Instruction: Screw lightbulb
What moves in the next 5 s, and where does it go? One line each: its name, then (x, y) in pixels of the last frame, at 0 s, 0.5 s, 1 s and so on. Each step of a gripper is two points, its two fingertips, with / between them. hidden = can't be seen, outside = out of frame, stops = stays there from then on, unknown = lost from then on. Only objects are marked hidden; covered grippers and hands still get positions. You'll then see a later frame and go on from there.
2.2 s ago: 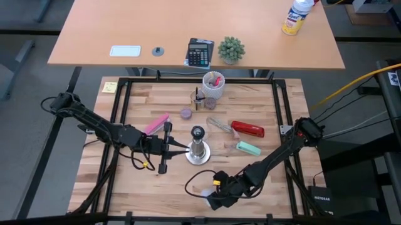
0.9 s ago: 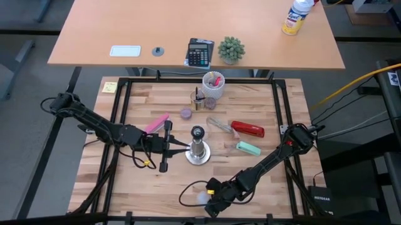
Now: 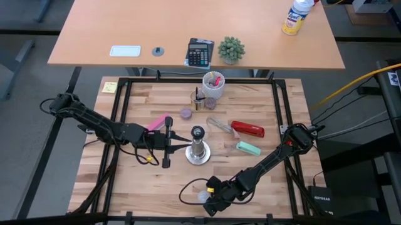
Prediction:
white light bulb: (204, 198) (202, 199) (200, 201) (199, 202) (198, 203) (196, 204) (195, 206) (194, 205) (195, 203) stops
robot's left gripper: (192, 143)/(191, 145) (192, 143)/(191, 145) (191, 144)/(191, 147) (188, 152)/(188, 155) (188, 152)/(188, 155) (189, 152)/(188, 154) (188, 154)/(187, 157) (166, 194)/(164, 197) (173, 210)/(172, 212) (183, 204)/(182, 206) (183, 208)/(182, 209)
robot's right gripper: (206, 205)/(212, 200) (206, 206)/(210, 202) (204, 208)/(207, 204) (203, 208)/(206, 205) (203, 211)/(208, 206) (199, 214)/(206, 207) (199, 214)/(205, 207) (198, 213)/(205, 206) stops

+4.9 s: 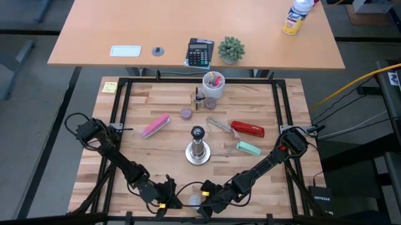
white light bulb: (195, 202) (196, 201) (199, 199) (201, 198) (202, 197) (203, 197) (203, 196) (201, 192) (196, 187) (187, 188) (191, 175)
robot's left gripper: (182, 206)/(182, 208) (190, 208)/(190, 210) (194, 202)/(194, 204) (194, 202)/(194, 204) (192, 206)/(191, 208) (192, 206)/(191, 208) (192, 206)/(191, 208) (192, 206)/(191, 208) (192, 207)/(191, 209) (179, 206)/(178, 208) (156, 177)/(154, 180)
robot's right gripper: (197, 211)/(204, 203) (197, 211)/(204, 203) (197, 209)/(204, 202) (198, 203)/(207, 199) (198, 196)/(207, 193) (200, 193)/(210, 189) (201, 193)/(210, 188) (199, 194)/(205, 189) (195, 193)/(200, 189) (185, 193)/(189, 187) (180, 186)/(183, 179)

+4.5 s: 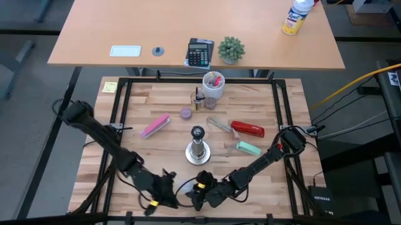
white light bulb: (187, 188) (191, 175) (195, 162) (196, 143) (203, 118) (213, 115) (208, 124) (206, 122) (202, 125) (199, 126) (199, 126)
robot's left gripper: (179, 206)/(178, 208) (156, 177)/(154, 180) (155, 162)/(155, 165) (166, 155)/(165, 158) (170, 148)/(170, 150) (172, 141)/(173, 143) (178, 134)/(179, 136) (180, 129)/(181, 131) (180, 128)/(181, 130) (180, 127)/(181, 130) (179, 122)/(179, 125)
robot's right gripper: (185, 193)/(189, 187) (180, 186)/(183, 179) (184, 174)/(187, 165) (193, 148)/(198, 138) (188, 125)/(193, 116) (211, 116)/(215, 105) (203, 128)/(205, 117) (199, 129)/(200, 119) (196, 131)/(197, 121) (194, 133)/(195, 123) (193, 133)/(194, 123)

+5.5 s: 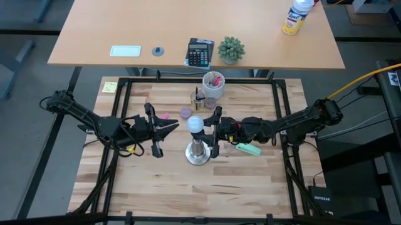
robot's left gripper: (178, 122)/(179, 124) (178, 122)/(179, 124) (177, 120)/(178, 123) (181, 114)/(181, 116) (189, 109)/(189, 111) stops

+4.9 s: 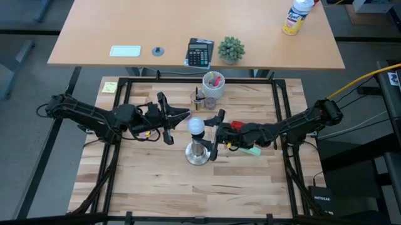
robot's right gripper: (192, 136)/(196, 122) (193, 135)/(197, 121) (196, 136)/(200, 121) (202, 144)/(205, 129) (208, 142)/(211, 128) (208, 139)/(208, 135) (207, 135)/(207, 135) (202, 135)/(202, 135) (202, 131)/(202, 131) stops

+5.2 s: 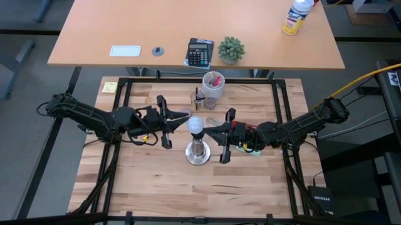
robot's right gripper: (202, 127)/(202, 127) (203, 125)/(203, 125) (205, 125)/(205, 124) (205, 124)/(205, 124) (206, 122)/(206, 122) (210, 128)/(210, 127) (208, 135)/(208, 135) (203, 137)/(203, 136) (203, 138)/(203, 138) (202, 139)/(202, 139) (198, 136)/(198, 136)

